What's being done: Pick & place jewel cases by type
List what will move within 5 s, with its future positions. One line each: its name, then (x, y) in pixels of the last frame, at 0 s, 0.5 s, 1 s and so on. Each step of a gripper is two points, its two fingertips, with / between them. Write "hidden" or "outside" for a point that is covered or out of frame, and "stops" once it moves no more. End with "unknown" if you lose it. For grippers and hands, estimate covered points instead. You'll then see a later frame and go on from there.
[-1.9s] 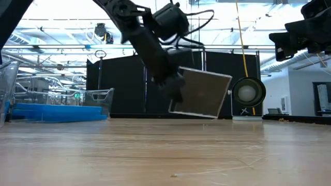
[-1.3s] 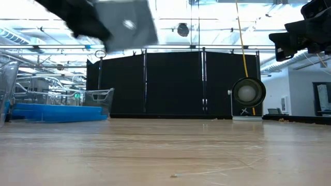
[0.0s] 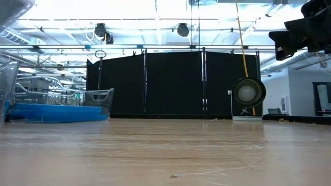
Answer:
black jewel case with clear edges: (6, 6) (2, 27) (3, 34) (4, 49) (14, 66) (10, 89) (10, 110) stops
clear plastic bin: (4, 93) (4, 93) (7, 94) (18, 96) stops
left gripper: outside outside outside outside outside outside outside outside (76, 50)/(104, 26) (68, 63)/(92, 41) (63, 68)/(84, 49)

